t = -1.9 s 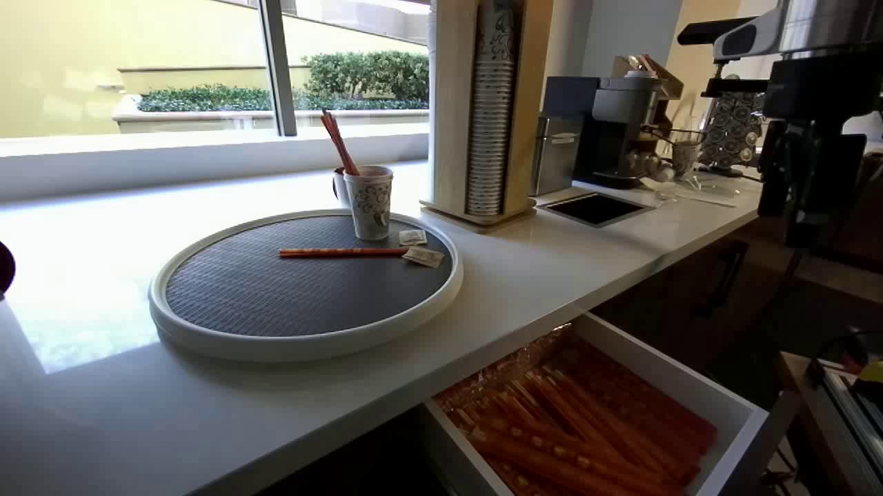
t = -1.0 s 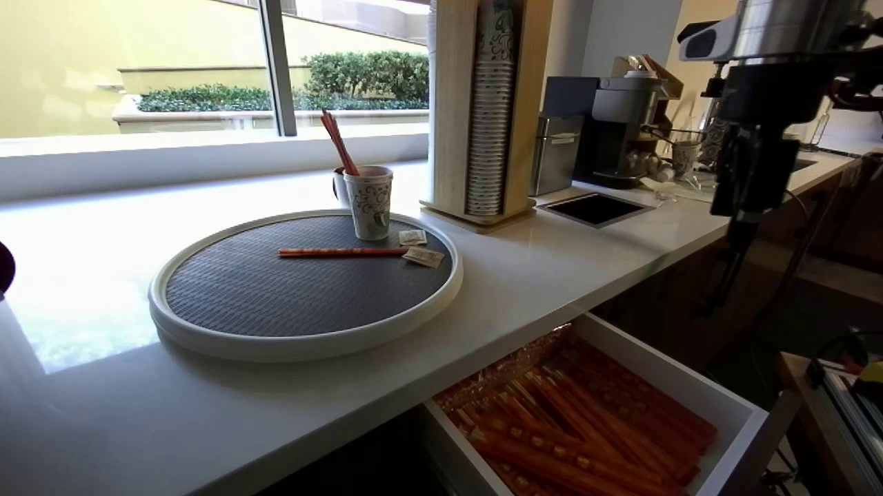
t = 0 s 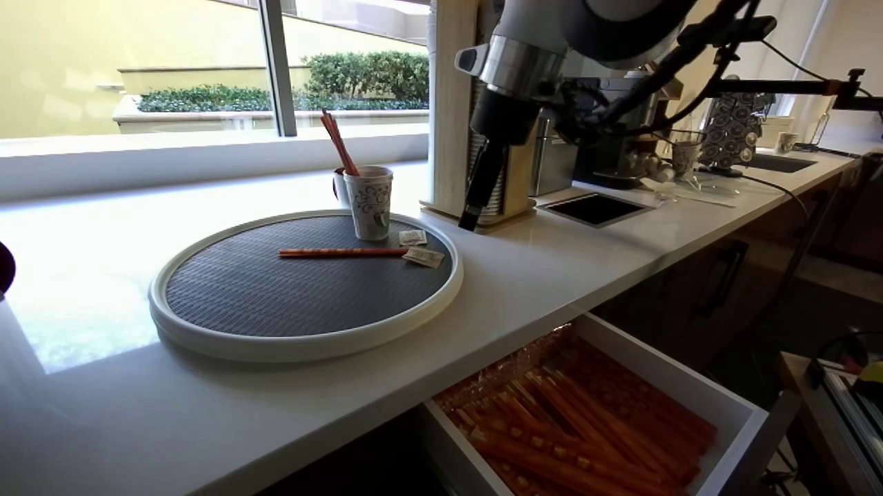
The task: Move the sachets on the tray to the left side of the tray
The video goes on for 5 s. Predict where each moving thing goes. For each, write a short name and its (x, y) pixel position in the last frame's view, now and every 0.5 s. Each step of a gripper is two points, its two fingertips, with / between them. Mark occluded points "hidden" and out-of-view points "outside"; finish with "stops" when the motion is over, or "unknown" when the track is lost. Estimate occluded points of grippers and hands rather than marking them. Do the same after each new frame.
beige paper sachet: (424, 256) (424, 256) (424, 256) (424, 256) (424, 258) (418, 255) (385, 248) (337, 241) (290, 233) (277, 266) (277, 295)
gripper: (471, 205)/(466, 229) (452, 209)/(443, 231) (437, 224)/(426, 247) (423, 236)/(409, 260) (420, 247)/(408, 266) (414, 248)/(407, 259) (400, 240)/(399, 241) (360, 223)/(359, 224) (288, 211)/(286, 211) (282, 230)/(256, 236) (348, 195)/(318, 207)

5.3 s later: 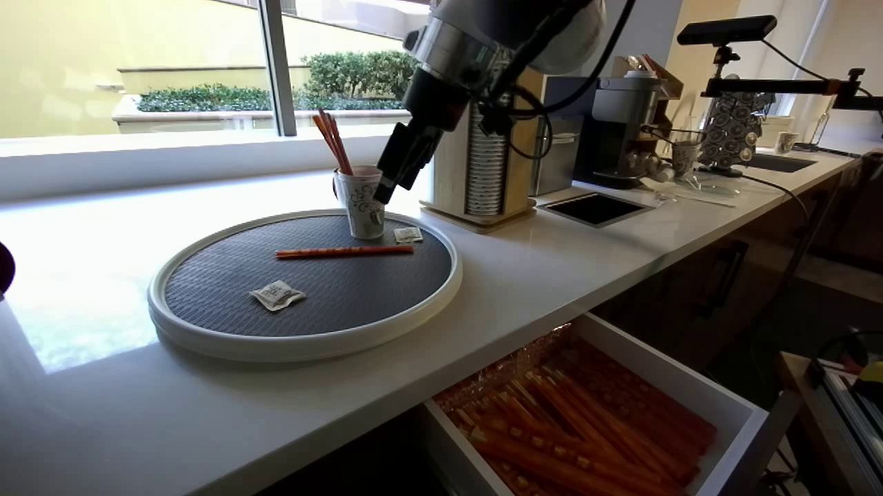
white paper sachet: (408, 236) (408, 236) (408, 236) (408, 236) (408, 236) (407, 234) (404, 231) (403, 229) (410, 219) (364, 247) (291, 265)
gripper: (402, 189)/(381, 202) (451, 201)/(423, 213) (453, 204)/(421, 214) (442, 210)/(402, 215) (431, 226)/(389, 229) (421, 231)/(393, 233) (410, 230)/(405, 230) (410, 226)/(408, 227) (419, 215)/(417, 215) (380, 238)/(378, 238) (294, 266)/(291, 267)

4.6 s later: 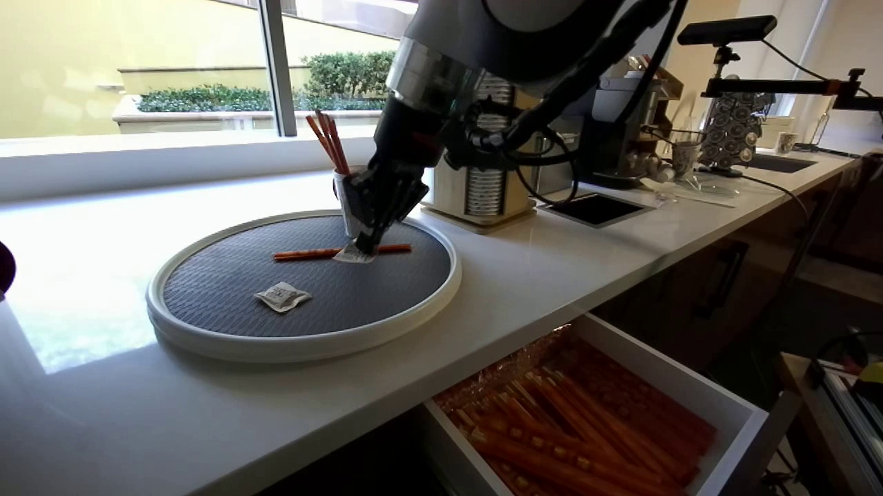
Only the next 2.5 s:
white paper sachet: (353, 254) (276, 268) (266, 303) stops
gripper: (365, 249)/(363, 250) (286, 266)/(283, 267) (279, 267)/(260, 273) (309, 223)/(263, 234) (403, 142)/(366, 151) (505, 97)/(486, 106)

